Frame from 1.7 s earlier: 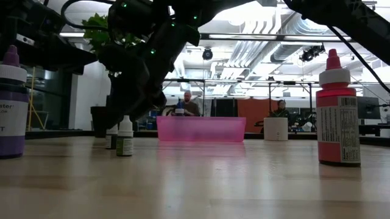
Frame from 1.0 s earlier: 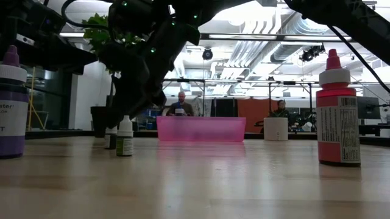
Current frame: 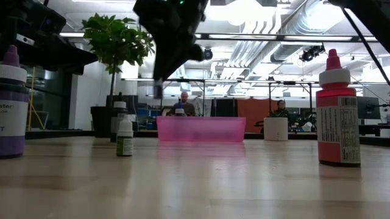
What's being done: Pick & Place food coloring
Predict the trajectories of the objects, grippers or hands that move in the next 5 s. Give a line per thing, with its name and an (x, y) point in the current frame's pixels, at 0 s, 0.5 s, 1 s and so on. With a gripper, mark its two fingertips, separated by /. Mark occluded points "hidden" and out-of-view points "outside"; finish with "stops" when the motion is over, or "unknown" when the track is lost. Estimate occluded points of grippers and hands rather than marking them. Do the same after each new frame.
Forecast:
small dark dropper bottle: (158, 85) (198, 90) (205, 96) (200, 105) (200, 116) (200, 124) (201, 128) stops
right gripper: (156, 78)/(161, 80) (195, 86)/(201, 87) (202, 93)/(207, 94) (198, 102)/(203, 103) (197, 113)/(202, 113) (197, 121)/(203, 121) (198, 125)/(204, 125) (197, 125)/(208, 126) (192, 100)/(201, 101) (186, 70)/(191, 74) (182, 49)/(185, 57)

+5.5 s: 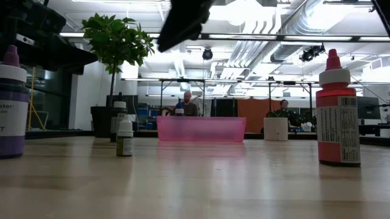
small green-label dropper bottle: (125, 137) (125, 137) (125, 137) (125, 137) (125, 137) (126, 134) (130, 125) (160, 68) (175, 49) (206, 34) (218, 41)
right gripper: (159, 43)/(161, 51) (131, 82)/(136, 87) (124, 111)/(134, 115) (121, 120)/(134, 122) (119, 128)/(132, 128) (122, 129)/(131, 127) (127, 119)/(134, 118) (157, 63)/(163, 65) (172, 44)/(179, 46) (203, 29)/(209, 30) (215, 37)/(221, 37)

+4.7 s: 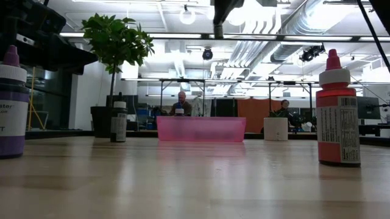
small green-label dropper bottle: (218, 27) (217, 49) (216, 73) (214, 99) (215, 109) (218, 114) (220, 122) (221, 124) (219, 127) stops
right gripper: (216, 23)/(221, 23) (215, 46)/(221, 46) (213, 70)/(219, 71) (211, 96)/(217, 96) (213, 106)/(219, 106) (215, 111)/(222, 111) (217, 119)/(223, 119) (218, 121)/(224, 121) (216, 124)/(223, 124) (215, 123)/(223, 123) (213, 111)/(220, 111)

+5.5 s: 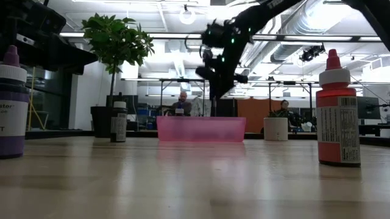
black food coloring bottle: (119, 120) (119, 120) (119, 120) (119, 120) (119, 120) (119, 120) (119, 120) (119, 120) (119, 120) (125, 109) (142, 73)
right gripper: (211, 100)/(218, 99) (190, 61)/(194, 65) (175, 46)/(180, 51) (152, 66)/(159, 69) (129, 85)/(137, 87) (114, 98)/(125, 99) (114, 100)/(126, 101) (113, 105)/(127, 106) (115, 105)/(122, 106) (121, 93)/(130, 94) (139, 63)/(147, 63)

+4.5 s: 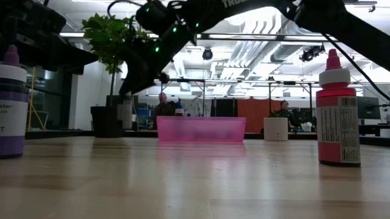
black food coloring bottle: (125, 109) (142, 73) (171, 78) (177, 102) (174, 116) (174, 121) stops
right gripper: (121, 93)/(130, 94) (139, 63)/(147, 63) (167, 68)/(176, 67) (173, 91)/(181, 91) (170, 105)/(180, 106) (167, 110)/(179, 110) (166, 113)/(180, 111) (165, 110)/(179, 108) (170, 92)/(179, 91) (177, 62)/(185, 61) (206, 39)/(212, 41)

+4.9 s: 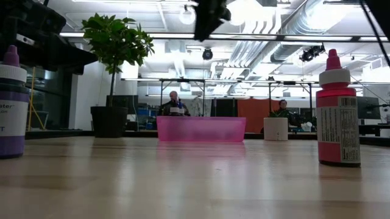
right gripper: (196, 39)/(202, 41) (248, 39)/(253, 40) (301, 39)/(304, 38) (311, 36)/(315, 36) (314, 56)/(348, 40) (314, 73)/(351, 56) (313, 79)/(347, 66) (318, 88)/(356, 75) (322, 90)/(357, 79) (324, 88)/(351, 78) (326, 86)/(347, 77)

